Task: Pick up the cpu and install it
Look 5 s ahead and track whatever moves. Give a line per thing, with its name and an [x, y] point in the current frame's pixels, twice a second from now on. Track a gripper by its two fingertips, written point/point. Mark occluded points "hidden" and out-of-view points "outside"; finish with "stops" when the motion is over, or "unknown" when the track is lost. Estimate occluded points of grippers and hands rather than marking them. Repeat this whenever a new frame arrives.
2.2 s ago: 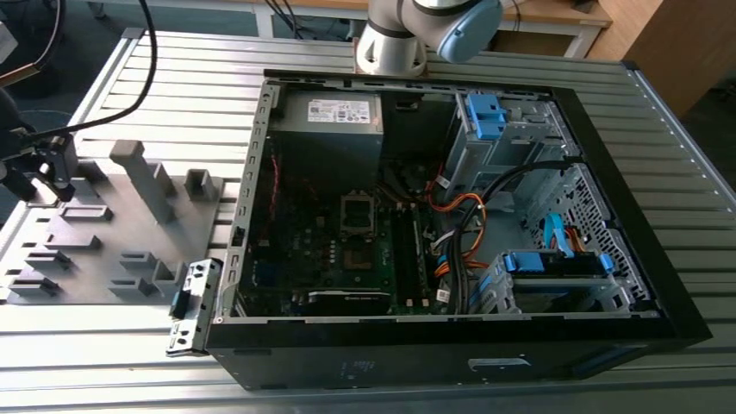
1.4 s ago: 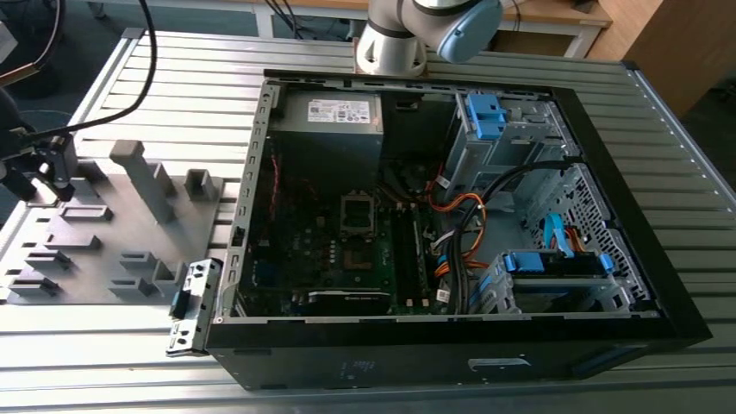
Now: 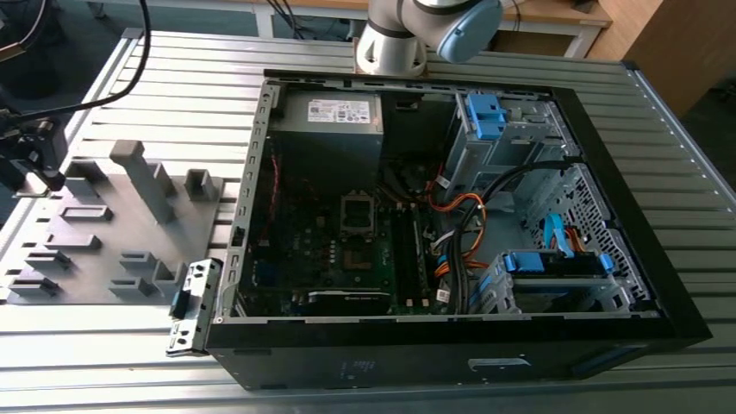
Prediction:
square silver CPU chip: [33, 186] [33, 186] [32, 185] [32, 185] [27, 182] [23, 178] [20, 175] [18, 171] [15, 169] stops
gripper: [59, 186]/[24, 185] [58, 185]/[23, 185] [58, 185]/[23, 185] [57, 185]/[22, 184] [54, 181]/[19, 180] [49, 176]/[13, 175] [45, 171]/[9, 170] stops

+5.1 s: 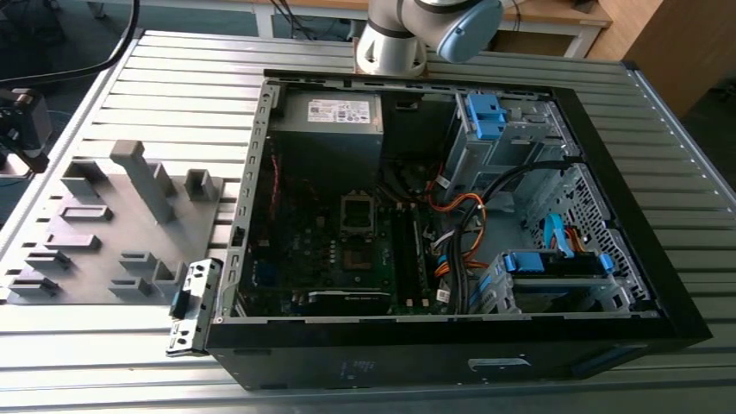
square silver CPU chip: [13, 167] [12, 165] [9, 161] [2, 154] [0, 151] hidden hidden hidden hidden hidden hidden
gripper: [42, 168]/[5, 167] [41, 167]/[4, 166] [37, 162]/outside [30, 155]/outside [21, 144]/outside [11, 134]/outside [4, 125]/outside [3, 124]/outside [4, 124]/outside [7, 124]/outside [14, 124]/outside

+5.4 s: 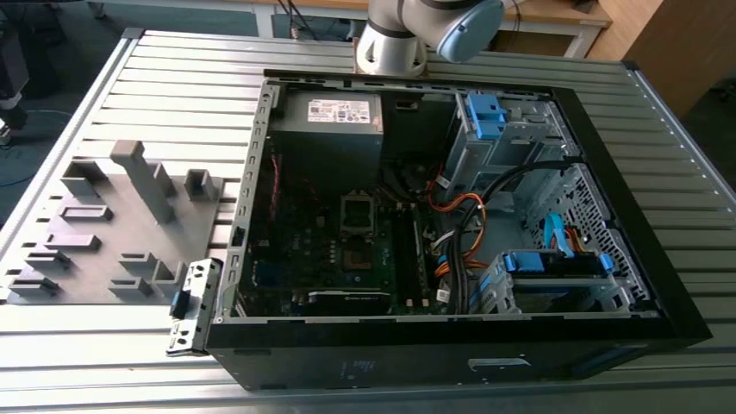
square silver CPU chip: [0, 123] [1, 123] [5, 123] [8, 123] [9, 123] [11, 123] [15, 123] [20, 123] [25, 123] [32, 123] [39, 123]
gripper: [21, 125]/outside [31, 125]/outside [37, 125]/outside [39, 125]/outside [39, 125]/outside [40, 125]/outside [45, 125]/[4, 124] [50, 125]/[8, 124] [56, 125]/[15, 124] [62, 126]/[21, 124] [70, 126]/[29, 125]

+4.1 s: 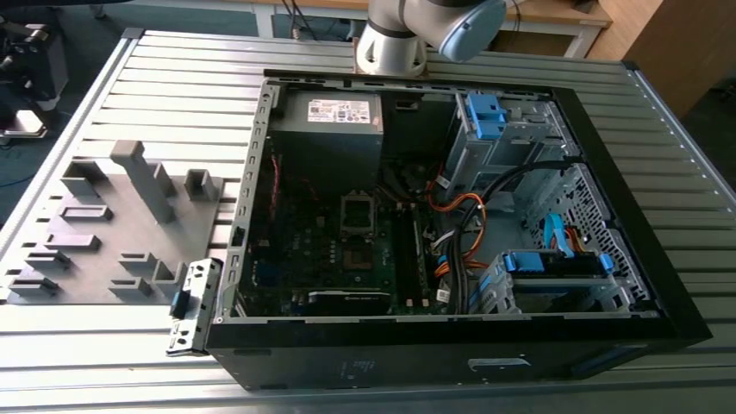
square silver CPU chip: [26, 123] [33, 123] [41, 123] [52, 124] [63, 124] [73, 124] [81, 124] [89, 124] [97, 124] [102, 125] [107, 125]
gripper: [57, 125]/[16, 124] [63, 126]/[22, 124] [72, 126]/[31, 125] [81, 126]/[40, 125] [90, 126]/[50, 125] [102, 126]/[62, 126] [110, 127]/[70, 126] [119, 127]/[78, 126] [125, 127]/[85, 126] [130, 127]/[90, 127] [135, 128]/[95, 127]

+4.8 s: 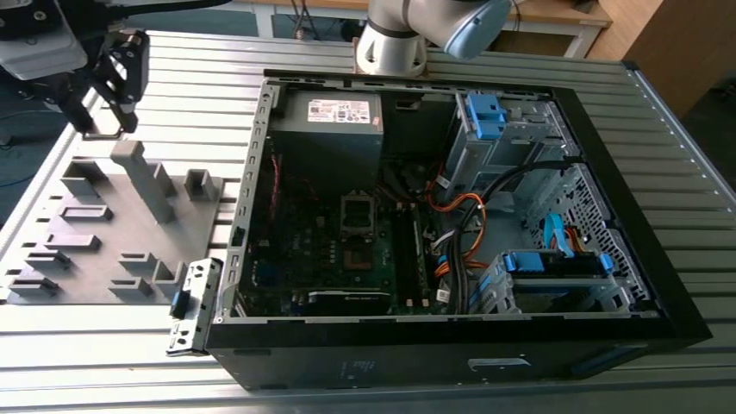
square silver CPU chip: [105, 125] [111, 125] [118, 125] [125, 126] [131, 127] [138, 127] [143, 127] [148, 127] [157, 127] [164, 128] [173, 129]
gripper: [133, 128]/[93, 127] [139, 128]/[99, 127] [147, 128]/[107, 127] [154, 128]/[114, 128] [161, 129]/[122, 128] [167, 129]/[127, 128] [171, 129]/[132, 128] [177, 130]/[138, 129] [184, 130]/[146, 129] [191, 131]/[153, 130] [199, 132]/[160, 131]

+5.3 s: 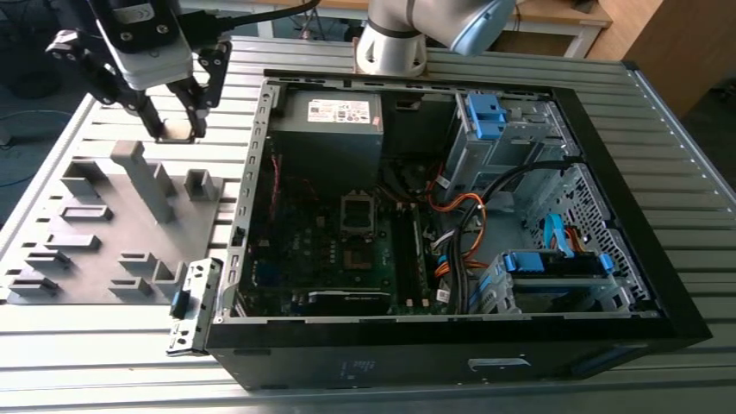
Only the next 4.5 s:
square silver CPU chip: [177, 130] [185, 131] [193, 131] [200, 132] [205, 132] [213, 133] [222, 133] [234, 133] [245, 134] [255, 134]
gripper: [204, 132]/[165, 131] [212, 133]/[174, 132] [220, 133]/[182, 132] [225, 133]/[187, 133] [230, 133]/[192, 133] [238, 134]/[200, 133] [249, 134]/[211, 133] [261, 134]/[224, 134] [271, 135]/[234, 134] [280, 135]/[243, 134]

